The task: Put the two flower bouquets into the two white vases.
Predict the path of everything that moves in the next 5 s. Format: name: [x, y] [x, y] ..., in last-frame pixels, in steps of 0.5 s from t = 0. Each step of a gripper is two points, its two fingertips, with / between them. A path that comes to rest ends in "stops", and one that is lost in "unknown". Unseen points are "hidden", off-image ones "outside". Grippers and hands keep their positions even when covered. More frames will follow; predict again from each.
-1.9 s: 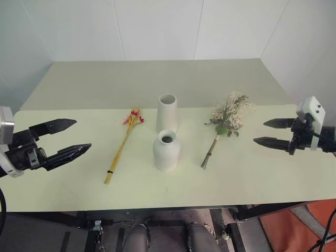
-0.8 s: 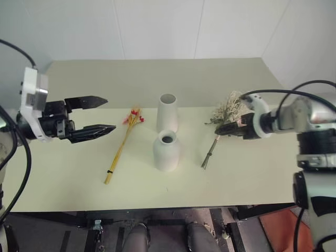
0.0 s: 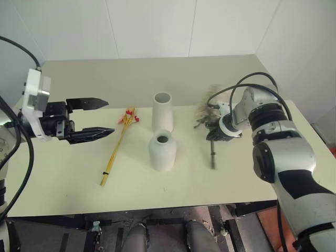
white and pink flower bouquet: [214, 118] [227, 64] [195, 21] [169, 13] [159, 29] [151, 56] [152, 63] [153, 63] [156, 63] stops
yellow wheat bouquet with red flowers: [120, 141] [120, 141] [118, 142] [117, 142] [117, 142] [118, 141] [121, 140] [122, 140] [119, 138] [103, 112] [113, 57]
left gripper: [109, 103]/[115, 130] [100, 95]/[109, 117] [91, 96]/[102, 115] [88, 96]/[100, 115] [87, 96]/[99, 115] [86, 97]/[99, 115] [104, 121]/[113, 126] [122, 137]/[127, 141] [121, 136]/[123, 139] [104, 115]/[106, 117] [117, 59]/[120, 61]
right gripper: [208, 136]/[206, 139] [216, 95]/[215, 98] [180, 51]/[179, 53] [157, 44]/[156, 46] [153, 61]/[151, 63] [166, 81]/[152, 91] [188, 85]/[178, 102] [197, 100]/[195, 125] [208, 116]/[211, 143] [211, 121]/[216, 147] [215, 123]/[219, 147]

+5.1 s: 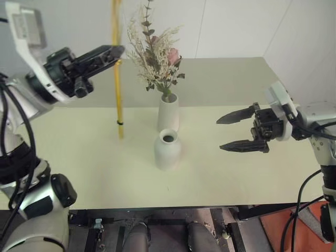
yellow wheat bouquet with red flowers: [117, 45] [166, 49] [182, 55] [203, 71] [208, 70] [209, 69] [205, 67] [199, 58] [195, 55] [195, 54] [198, 76]
left gripper: [121, 47]/[125, 49] [169, 52]/[173, 54] [185, 60]/[188, 62] [178, 84]/[185, 92] [177, 89]/[188, 100] [188, 93]/[198, 101] [196, 90]/[199, 92] [193, 84]/[195, 86] [190, 84]/[193, 86] [191, 85]/[194, 87] [186, 92]/[192, 98]
right gripper: [216, 123]/[219, 147] [225, 120]/[226, 145] [230, 120]/[229, 145] [230, 120]/[229, 145] [229, 119]/[227, 145] [226, 120]/[224, 145] stops

